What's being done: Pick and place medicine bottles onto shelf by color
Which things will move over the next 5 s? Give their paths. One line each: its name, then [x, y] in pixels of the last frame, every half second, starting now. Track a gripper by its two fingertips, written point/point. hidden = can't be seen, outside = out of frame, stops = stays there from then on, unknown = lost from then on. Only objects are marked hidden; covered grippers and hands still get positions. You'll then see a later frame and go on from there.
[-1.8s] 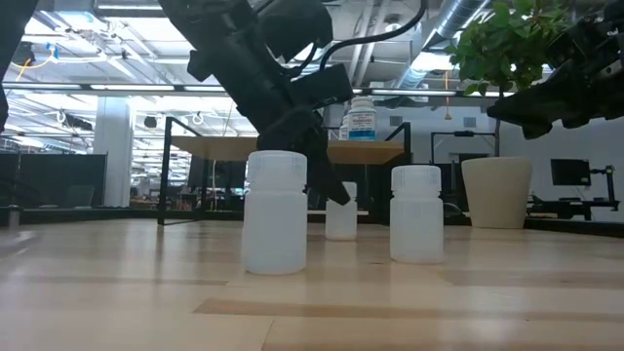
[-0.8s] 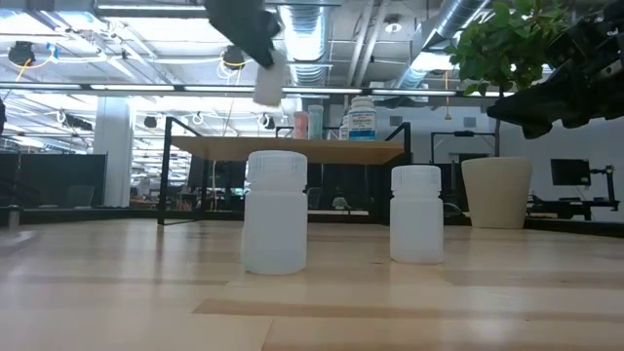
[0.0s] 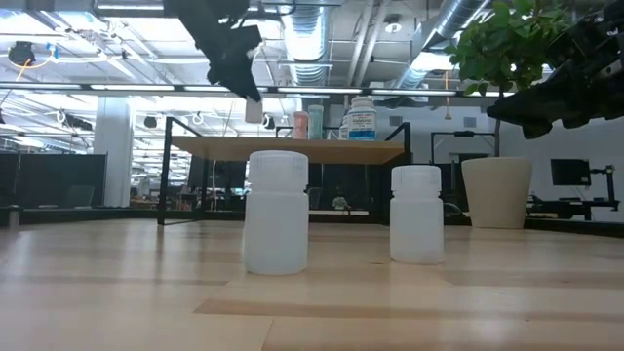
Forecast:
small white plastic bottle: [253, 109] [253, 117] [252, 125] stops
white plastic bottle: [276, 213] [276, 213] [276, 213] [276, 213] [276, 213] [276, 213] [276, 213] [276, 213] [279, 204] [284, 193] [288, 182]
robot's left gripper: [253, 100]/[257, 98] [254, 118]/[257, 117] [252, 119]/[256, 117] [260, 108]/[266, 105] [292, 74]/[291, 60] [303, 23]/[292, 2] [302, 50]/[268, 14] [283, 161]/[234, 155] [300, 188]/[245, 186] [316, 187]/[268, 188] [315, 170]/[299, 171]

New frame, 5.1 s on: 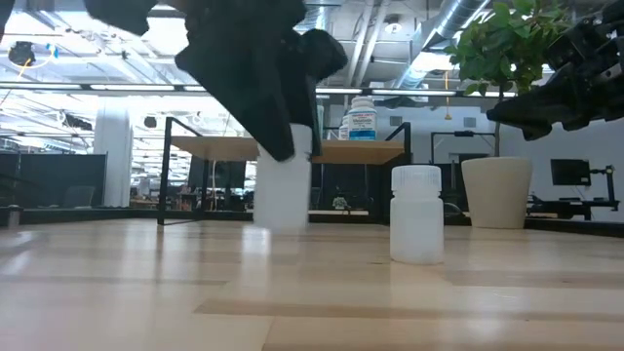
white plastic bottle: [284, 177] [268, 138] [252, 99] [238, 77] [231, 112] [227, 118] [228, 118] [232, 116] [227, 123] [224, 128] [224, 128]
robot's left gripper: [310, 155]/[292, 156] [280, 97]/[266, 94] [261, 20]/[257, 16] [240, 75]/[240, 71] [236, 107]/[237, 105] [231, 111]/[233, 109] [232, 111]/[234, 109] [235, 110]/[238, 108] [234, 110]/[239, 107] [252, 90]/[256, 83] [295, 5]/outside

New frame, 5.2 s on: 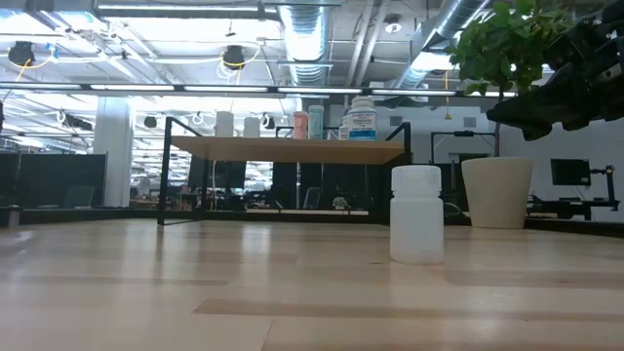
white plastic bottle: [416, 214] [416, 214] [416, 214] [416, 214] [415, 212] [388, 173] [333, 116] [291, 108] [249, 100] [242, 120] [244, 126]
robot's left gripper: outside [385, 23]/outside [423, 137]/[423, 112] [430, 180]/[434, 167] [423, 184]/[424, 178] [407, 163]/[406, 156] [326, 42]/[320, 29] [270, 61]/[270, 57] [253, 91]/[255, 87] [247, 110]/[248, 106] [247, 115]/[248, 112]

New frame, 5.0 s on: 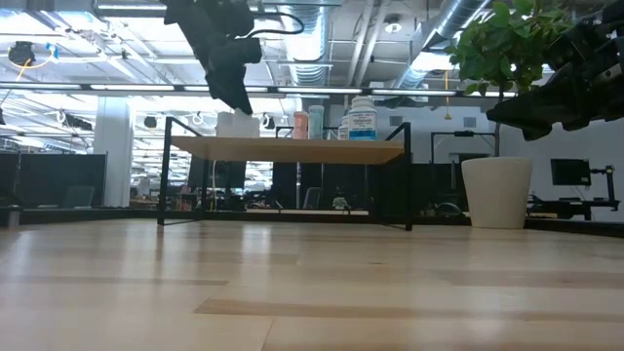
robot's left gripper: [247, 115]/[248, 112] [248, 115]/[250, 112] [240, 90]/[243, 83] [172, 51]/[168, 37] [107, 15]/outside [138, 21]/[128, 4] [161, 56]/[156, 38] [174, 93]/[169, 80] [175, 107]/[175, 99] stops

